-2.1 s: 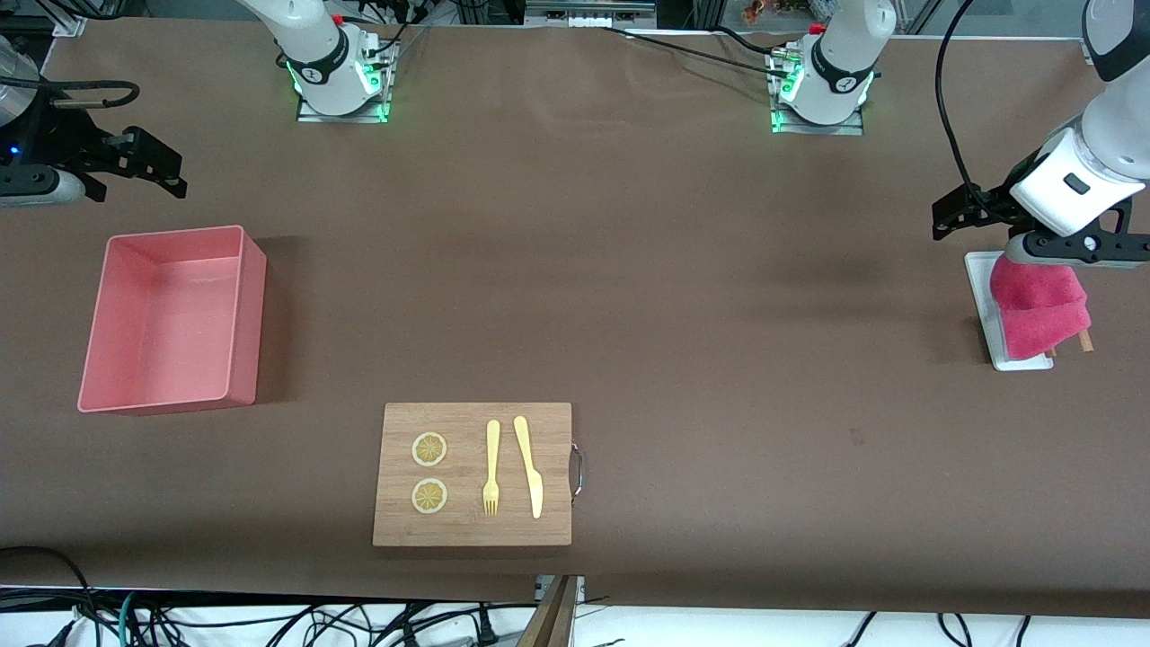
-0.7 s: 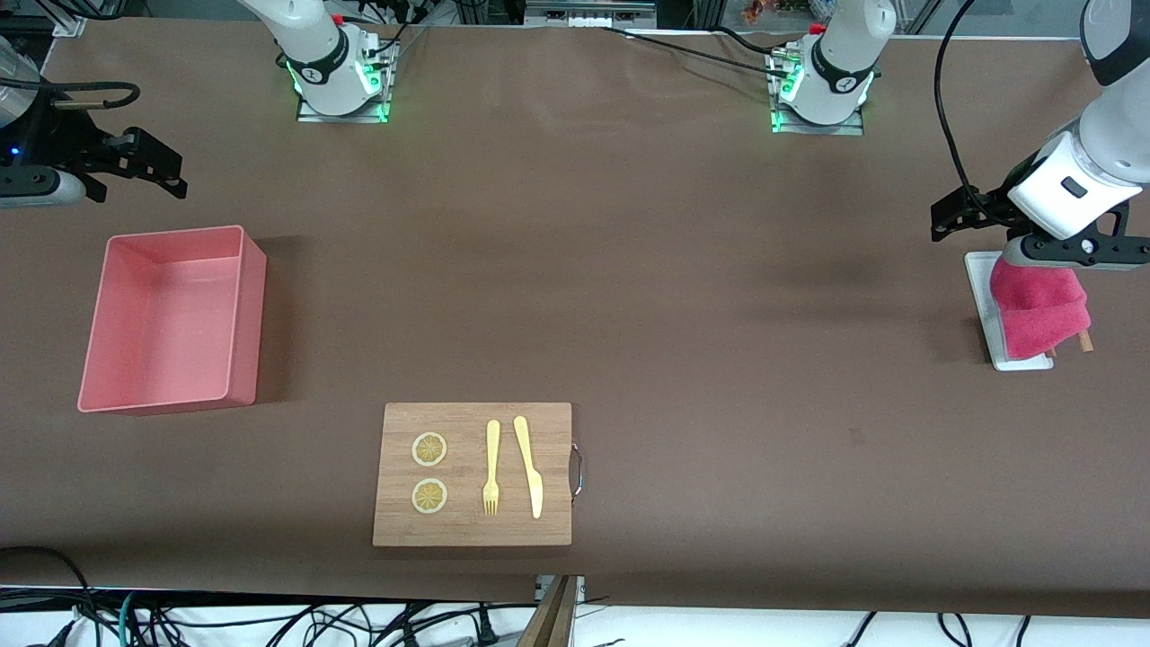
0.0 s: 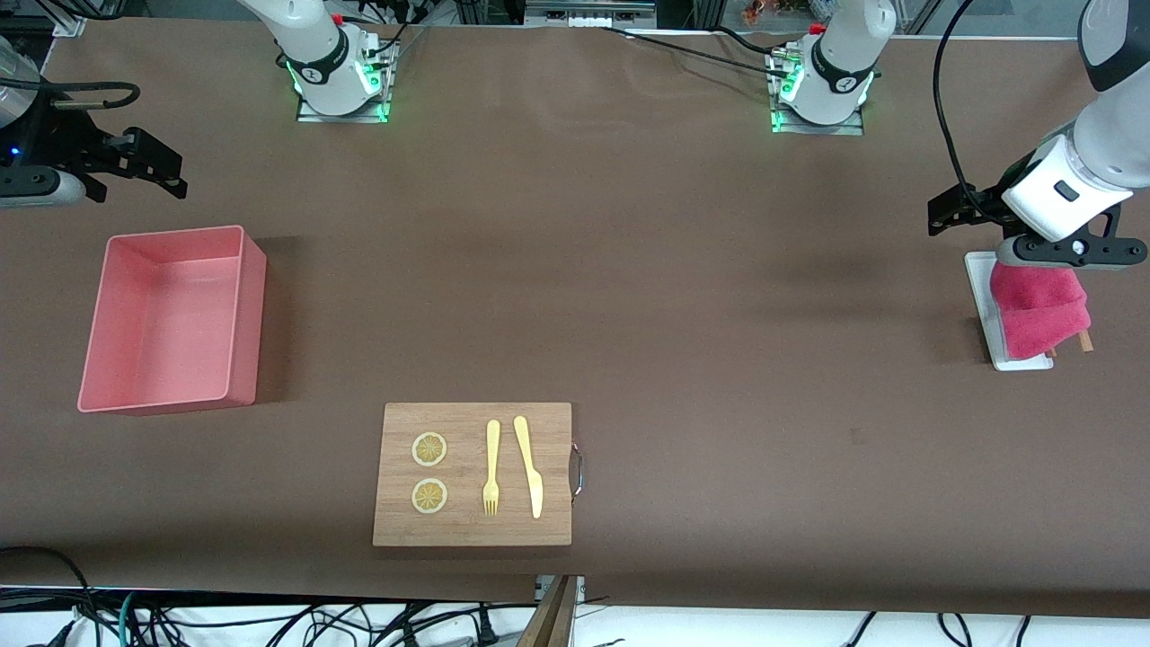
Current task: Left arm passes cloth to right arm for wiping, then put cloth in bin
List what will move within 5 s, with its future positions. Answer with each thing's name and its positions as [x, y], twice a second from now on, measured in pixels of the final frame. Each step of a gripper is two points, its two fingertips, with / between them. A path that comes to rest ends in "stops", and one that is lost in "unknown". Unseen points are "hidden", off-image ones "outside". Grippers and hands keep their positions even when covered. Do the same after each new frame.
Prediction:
robot's left gripper: [933, 228]/[1002, 231] [932, 217]/[1000, 225] [973, 229]/[1040, 258] [1007, 303]/[1062, 347] [993, 333]/[1040, 375] [986, 332]/[1026, 371] [981, 328]/[1017, 367] [990, 338]/[1011, 365] [994, 339]/[1015, 365] [1015, 361]/[1015, 362] [1021, 362]/[1022, 362]

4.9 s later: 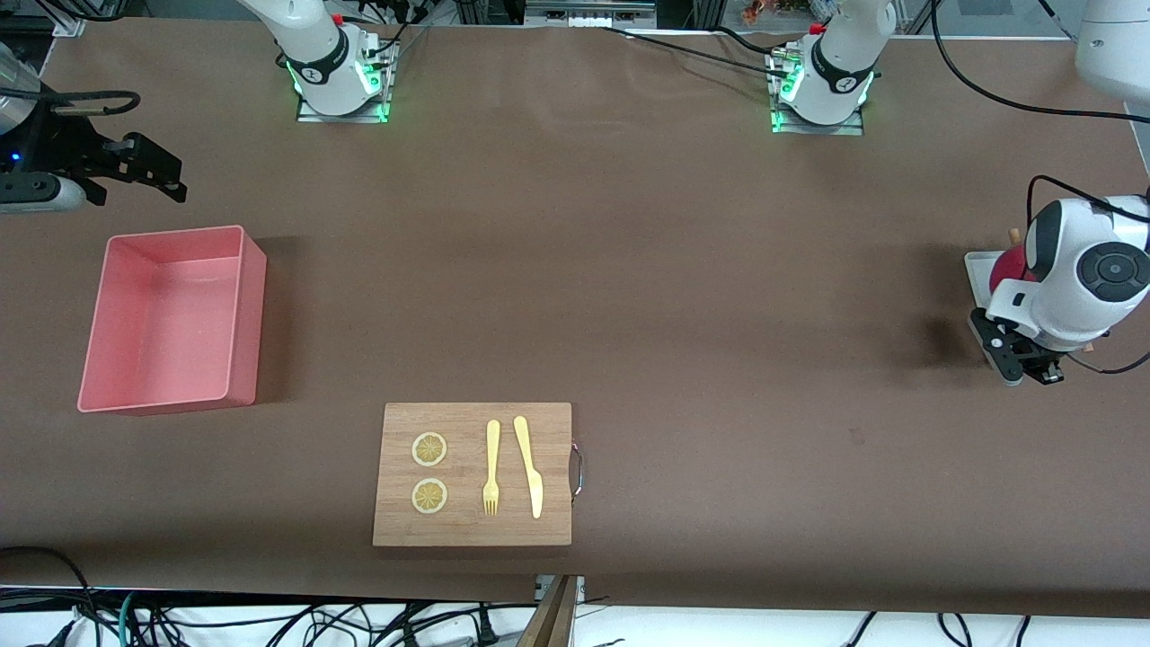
pink cloth: [1033, 293] [1031, 291] [1031, 298] [1000, 302] [891, 278] [795, 242] [659, 248] [595, 242] [554, 259] [552, 254] [554, 271]
robot's left gripper: [1018, 363]/[1018, 363] [1027, 351]/[1027, 351] [1023, 313]/[1023, 314] [1021, 275]/[1021, 275] [950, 225]/[950, 226] [818, 188]/[819, 188] [681, 189]/[682, 189] [592, 194]/[592, 194] [531, 192]/[532, 193] stops
robot's right gripper: [106, 198]/[179, 195] [98, 205]/[172, 202] [135, 199]/[207, 188] [182, 203]/[239, 161] [243, 253]/[265, 190] [326, 299]/[323, 230] [408, 318]/[399, 250] [482, 293]/[475, 228] [535, 274]/[532, 211] [544, 272]/[544, 225] [544, 254]/[544, 252]

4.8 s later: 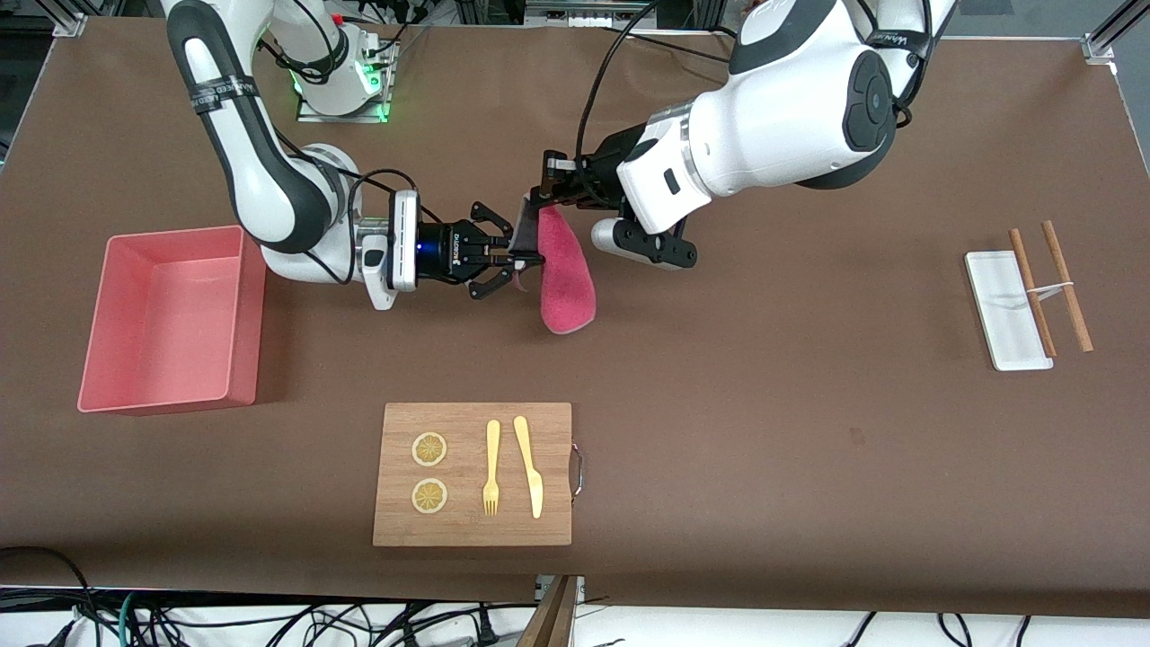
pink cloth: [562, 270] [538, 273] [433, 285] [349, 274] [301, 272] [306, 294] [358, 313] [441, 307] [527, 294] [528, 296] [452, 309]
robot's left gripper: [533, 196]/[534, 196] [535, 198]/[537, 199] [568, 201]/[610, 212] [701, 224]/[766, 237] [824, 231]/[899, 236] [928, 227]/[1000, 234] [924, 227]/[995, 234] stops
robot's right gripper: [546, 258]/[547, 245] [524, 267]/[524, 266] [423, 278]/[423, 277] [340, 275]/[340, 274] [281, 273]/[282, 272] [295, 296]/[295, 296] [354, 316]/[355, 316] [439, 307]/[440, 307] [534, 292]/[535, 292] [555, 296]/[556, 296] [450, 319]/[451, 319]

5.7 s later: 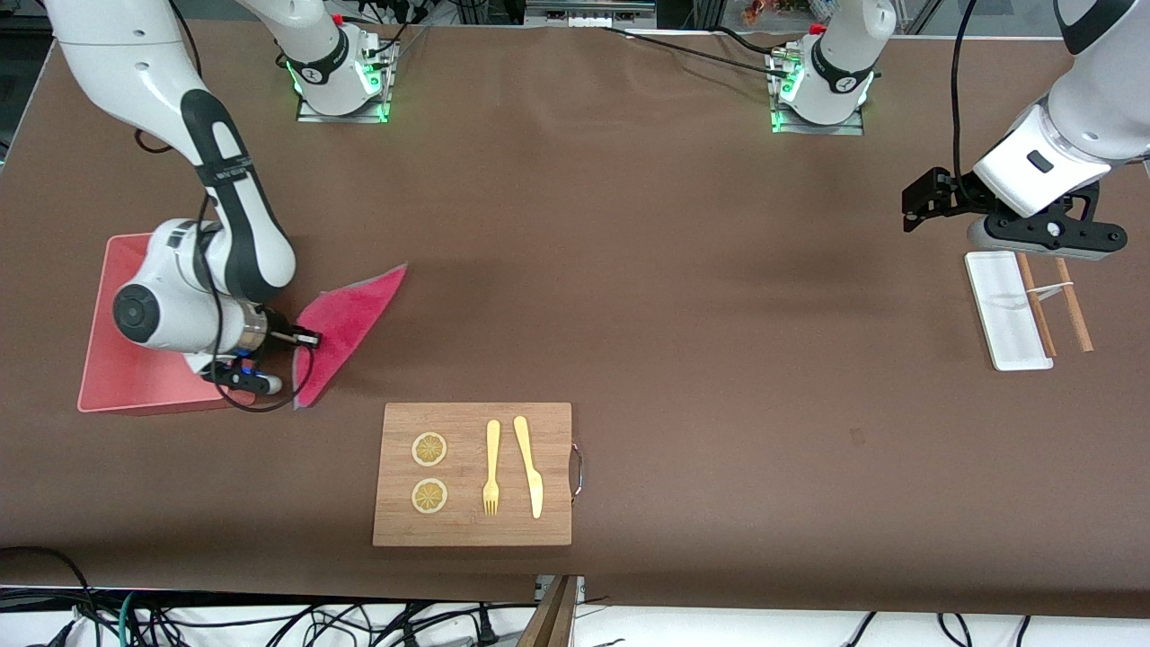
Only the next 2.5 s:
pink cloth: [343, 327] [252, 312] [178, 297] [156, 293] [176, 303] [195, 314]
robot's right gripper: [314, 339]/[315, 339] [241, 312]/[242, 312] [136, 273]/[138, 273] [136, 279]/[138, 279] [120, 289]/[158, 285] [91, 234]/[158, 229]

